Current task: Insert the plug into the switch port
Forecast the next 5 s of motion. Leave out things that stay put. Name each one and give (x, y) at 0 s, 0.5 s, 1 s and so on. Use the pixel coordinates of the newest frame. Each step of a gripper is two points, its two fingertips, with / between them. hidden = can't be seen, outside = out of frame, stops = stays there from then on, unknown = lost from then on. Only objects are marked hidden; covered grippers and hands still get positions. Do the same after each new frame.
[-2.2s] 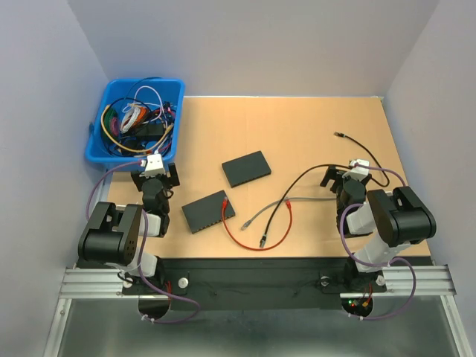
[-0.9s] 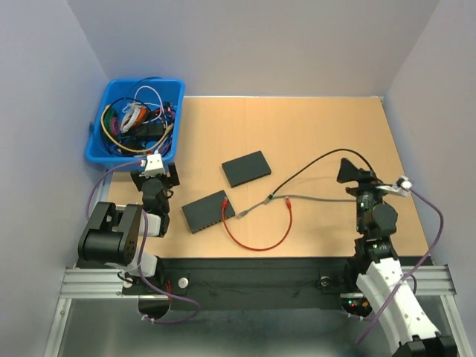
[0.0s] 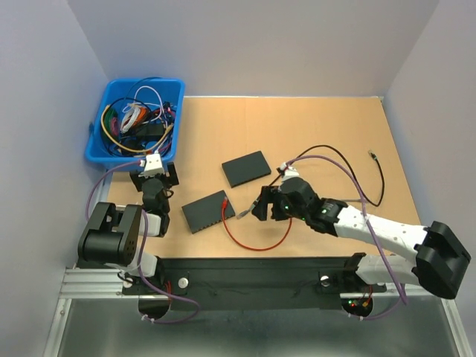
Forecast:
red ethernet cable: (258, 249) (258, 249) (258, 249) (259, 247) (264, 244) (264, 245) (258, 249) (272, 246) (287, 245) (285, 243) (282, 236)
robot's left gripper: (143, 170)/(166, 165) (140, 126)/(165, 118) (152, 140)/(176, 131) (152, 165)/(177, 159) (157, 163)/(182, 159) (213, 173)/(227, 184) (230, 187)/(237, 201) (212, 181)/(226, 184) (199, 191)/(216, 187) (189, 189)/(205, 183) (190, 195)/(206, 189)
robot's right gripper: (253, 210)/(270, 208) (236, 202)/(252, 199) (221, 207)/(235, 204) (218, 207)/(223, 206) (226, 213)/(227, 213) (235, 219)/(235, 218) (236, 226)/(236, 226) (238, 222)/(238, 222) (242, 232)/(243, 232) (233, 228)/(234, 228) (238, 212)/(238, 212)

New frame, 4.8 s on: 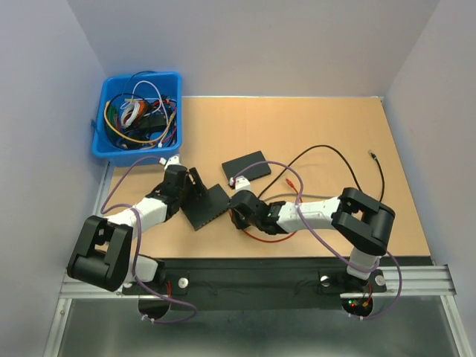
red ethernet cable: (283, 239) (282, 236) (285, 240) (284, 241) (283, 241) (281, 239) (278, 234) (276, 232) stops
robot's left gripper: (190, 195)/(206, 189) (187, 195)/(203, 189) (181, 178)/(199, 173) (179, 178)/(197, 174) (180, 179)/(198, 176) (188, 187)/(206, 182) (193, 194)/(210, 188) (196, 197)/(213, 190) stops
robot's right gripper: (233, 218)/(234, 218) (240, 215)/(241, 215) (239, 226)/(240, 226) (246, 233)/(247, 232) (244, 234)/(245, 234) (232, 227)/(233, 227) (226, 226)/(227, 225) (226, 224)/(227, 224) (226, 225)/(227, 224) (225, 227)/(226, 226) (227, 223)/(228, 223)

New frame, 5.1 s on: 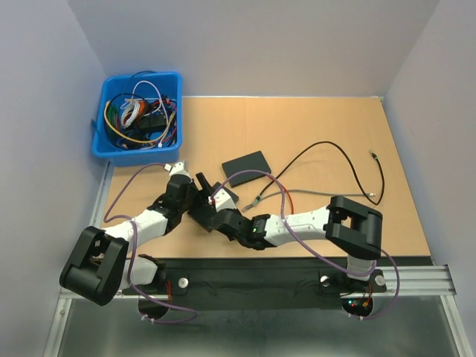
red ethernet cable: (275, 230) (275, 228) (276, 226) (276, 226) (277, 225) (278, 224) (280, 222) (280, 219) stops
robot's left gripper: (198, 198)/(215, 191) (199, 197)/(217, 192) (201, 197)/(220, 193) (205, 197)/(223, 193) (206, 196)/(224, 192) (210, 194)/(228, 191) (212, 192)/(230, 189) (215, 188)/(229, 185) (219, 185)/(224, 184) stops
robot's right gripper: (228, 223)/(229, 222) (228, 222)/(229, 222) (230, 222)/(230, 222) (230, 223)/(231, 222) (230, 223)/(231, 222) (235, 220)/(235, 220) (235, 220)/(235, 219) stops

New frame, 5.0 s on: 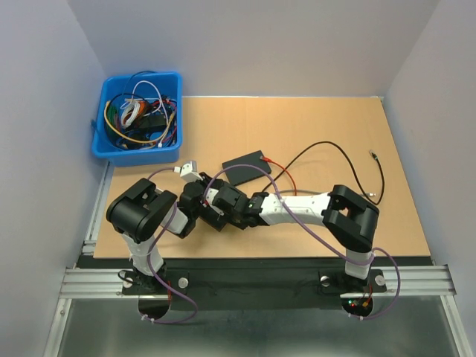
black network switch: (222, 205) (222, 205) (222, 205) (230, 215) (227, 226) (226, 228) (205, 217) (202, 213) stops
red ethernet cable: (280, 218) (280, 218) (280, 218) (292, 221) (293, 220) (294, 219) (275, 225) (271, 219) stops
robot's left gripper: (220, 186)/(223, 185) (220, 186)/(222, 185) (219, 184)/(229, 181) (226, 194)/(238, 190) (211, 203)/(226, 199) (198, 196)/(216, 192) (197, 198)/(214, 193) (194, 195)/(212, 190) (190, 197)/(207, 191) (189, 197)/(206, 192) (187, 193)/(204, 188)
robot's right gripper: (237, 217)/(237, 216) (236, 217)/(236, 216) (235, 215)/(235, 215) (232, 183)/(236, 179) (243, 197)/(251, 192) (237, 234)/(250, 227) (209, 222)/(222, 215) (214, 213)/(228, 203) (245, 188)/(263, 181) (248, 209)/(264, 200) (243, 210)/(259, 200)

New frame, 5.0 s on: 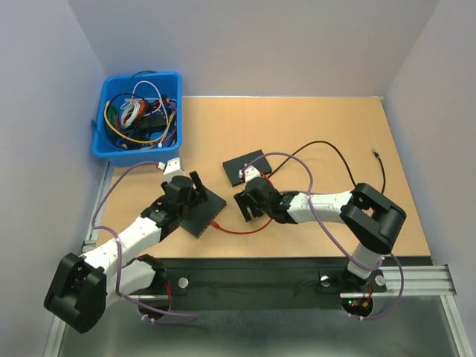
red ethernet cable: (271, 219) (271, 219) (271, 219) (271, 219) (271, 219) (271, 219) (270, 222) (269, 228) (268, 239) stops
grey ethernet cable: (307, 195) (306, 195) (300, 198) (294, 207) (286, 239) (295, 242) (295, 243) (293, 246) (290, 249) stops
robot's left gripper: (187, 193)/(204, 188) (188, 193)/(205, 188) (189, 193)/(205, 188) (189, 192)/(206, 188) (190, 192)/(205, 188) (199, 193)/(213, 189) (220, 201)/(232, 197) (229, 202)/(241, 198) (226, 202)/(234, 201) (226, 202)/(231, 201) (229, 203)/(230, 203)
robot's right gripper: (243, 210)/(259, 200) (247, 204)/(263, 194) (236, 197)/(254, 186) (236, 194)/(243, 189) (241, 205)/(241, 205) (250, 215)/(250, 215) (249, 216)/(249, 216) (245, 221)/(245, 221) (238, 225)/(238, 225) (237, 222)/(237, 222) (237, 218)/(237, 218)

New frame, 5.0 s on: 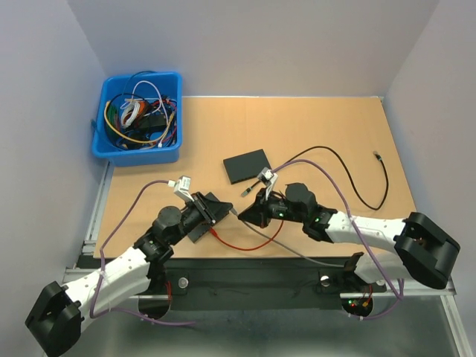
grey ethernet cable: (289, 248) (289, 249) (288, 249) (288, 250) (288, 251) (289, 251) (289, 251) (290, 249) (291, 247) (286, 241) (285, 239)
robot's left gripper: (229, 203)/(230, 203) (226, 206)/(228, 206) (224, 208)/(226, 207) (225, 210)/(227, 209) (230, 211)/(231, 210) (232, 212)/(234, 211) (233, 212)/(235, 212) (225, 215)/(237, 211) (198, 226)/(216, 214) (195, 230)/(213, 217) (196, 231)/(216, 219)
robot's right gripper: (237, 218)/(237, 218) (235, 223)/(240, 216) (244, 215)/(252, 207) (236, 223)/(243, 213) (231, 223)/(237, 214) (233, 222)/(236, 217) (235, 219)/(235, 219) (235, 219)/(236, 219) (240, 211)/(241, 210) (233, 203)/(234, 203) (232, 204)/(233, 203)

